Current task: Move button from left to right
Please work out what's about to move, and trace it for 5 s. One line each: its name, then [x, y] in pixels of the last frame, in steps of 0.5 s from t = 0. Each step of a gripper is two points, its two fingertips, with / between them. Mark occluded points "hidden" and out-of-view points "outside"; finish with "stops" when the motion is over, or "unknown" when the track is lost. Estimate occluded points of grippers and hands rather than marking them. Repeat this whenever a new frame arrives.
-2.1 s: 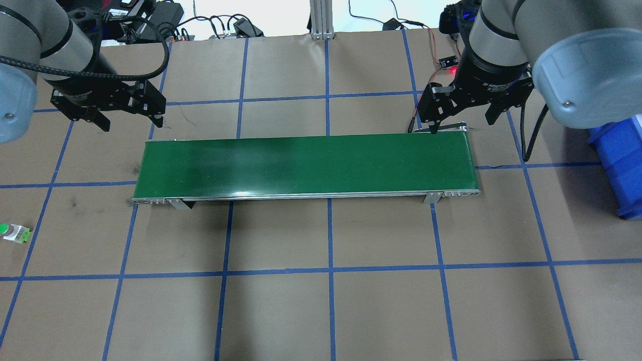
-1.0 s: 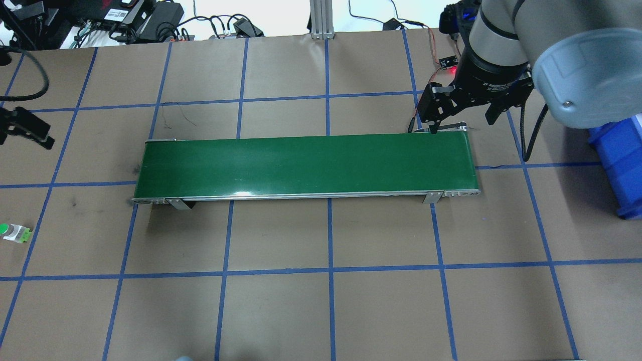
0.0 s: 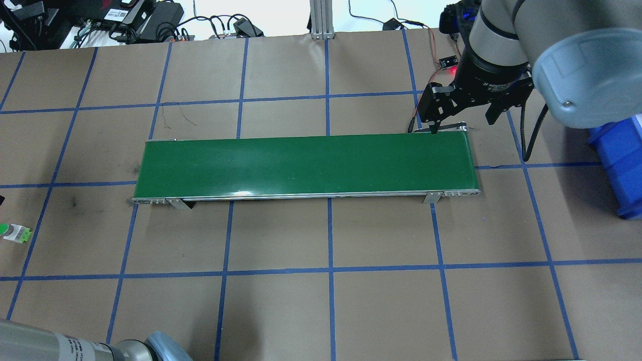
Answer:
green-capped push button: [15, 234] [15, 234] [15, 234] [15, 234] [15, 234] [17, 234] [11, 230] [10, 212] [46, 174] [105, 153] [132, 154]
robot's left gripper: outside outside outside/[6, 228] outside/[17, 235] outside/[21, 240] [10, 240]/[16, 240] [7, 238]/[9, 239] outside [36, 178]/[36, 178] [110, 157]/[110, 157] [133, 159]/[134, 158]

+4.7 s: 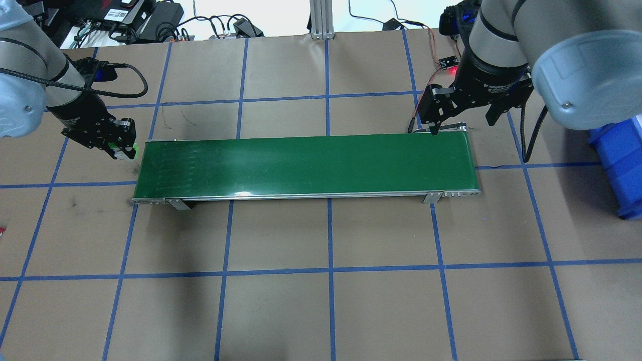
green-capped push button: [123, 150] [136, 156] [142, 160] [151, 161] [175, 160] [202, 159] [228, 158] [255, 158] [282, 157] [310, 156] [339, 155]
robot's left gripper: [123, 155]/[123, 155] [136, 159]/[138, 159] [136, 165]/[149, 164] [127, 165]/[160, 161] [127, 159]/[167, 154] [132, 157]/[178, 148] [99, 122]/[151, 115] stops
robot's right gripper: [434, 130]/[487, 121] [434, 130]/[487, 121] [434, 130]/[487, 122] [435, 131]/[487, 122] [436, 137]/[489, 129] [434, 131]/[487, 123] [425, 118]/[478, 111] [389, 95]/[436, 98] [355, 106]/[398, 110] [335, 115]/[375, 124] [335, 129]/[373, 138]

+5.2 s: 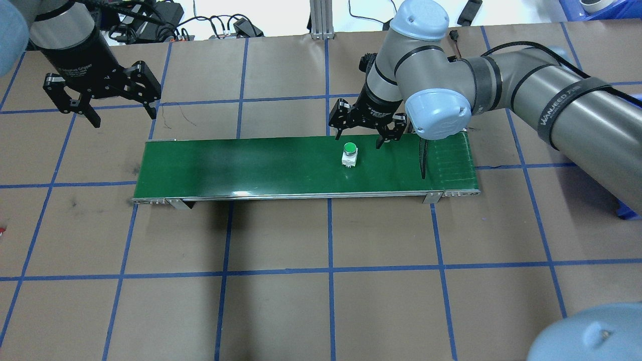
green-capped push button: [349, 154] [377, 153] [394, 153] [421, 135] [490, 109] [576, 95] hidden hidden hidden hidden hidden
robot's right gripper: [338, 136]/[376, 144] [374, 156]/[377, 156] [391, 158]/[391, 158] [413, 141]/[413, 141] [474, 110]/[474, 110] [603, 103]/[603, 103] outside outside outside outside outside

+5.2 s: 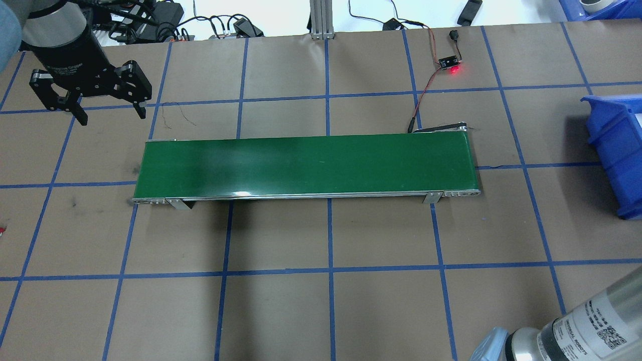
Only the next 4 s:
robot's right gripper: outside outside outside [632, 100]/outside [497, 78]/[548, 70] [414, 89]/[465, 83] [411, 93]/[462, 86] [419, 96]/[471, 88] [420, 100]/[471, 91]

